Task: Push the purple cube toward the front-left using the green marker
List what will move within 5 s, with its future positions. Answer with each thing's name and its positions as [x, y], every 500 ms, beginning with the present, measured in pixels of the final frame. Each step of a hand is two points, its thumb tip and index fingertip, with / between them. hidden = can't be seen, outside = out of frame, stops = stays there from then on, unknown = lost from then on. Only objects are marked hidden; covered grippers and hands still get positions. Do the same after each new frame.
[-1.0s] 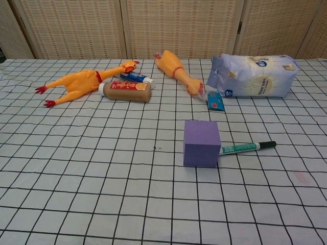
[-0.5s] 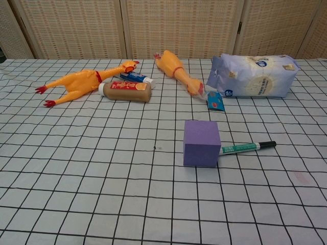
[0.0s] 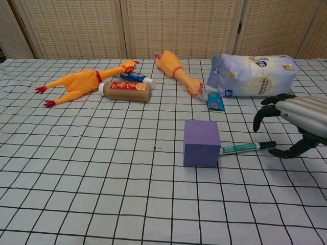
purple cube: [202, 143] [202, 143] [202, 143] [202, 143] [202, 143] [202, 143] [202, 143] [192, 144] [161, 145] [137, 151] [107, 155]
green marker: [247, 148] [247, 148] [247, 149] [250, 153] [255, 154] [262, 148] [259, 137] [237, 141] [206, 139] [181, 144] [150, 147]
five-fingered robot hand: [269, 151]/[255, 130] [245, 152]/[236, 137] [243, 157]/[236, 145] [244, 159]/[241, 150] [250, 160]/[248, 151] [257, 154]/[255, 144] [253, 143]/[251, 133] [231, 147]/[229, 137] [201, 145]/[199, 135] [178, 150]/[176, 140] [150, 153]/[147, 142]

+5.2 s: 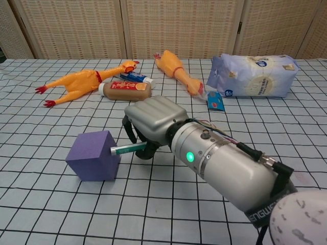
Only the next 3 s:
purple cube: [94, 156] [66, 162] [41, 169] [29, 172] stops
green marker: [135, 148] [107, 152] [81, 157] [100, 150] [176, 142] [223, 151] [220, 148]
five-fingered robot hand: [136, 154]/[134, 142] [110, 158]/[109, 147] [87, 162]/[86, 152] [104, 155]/[103, 145] [175, 148]/[172, 138] [239, 157]/[225, 131] [266, 152]/[239, 103]

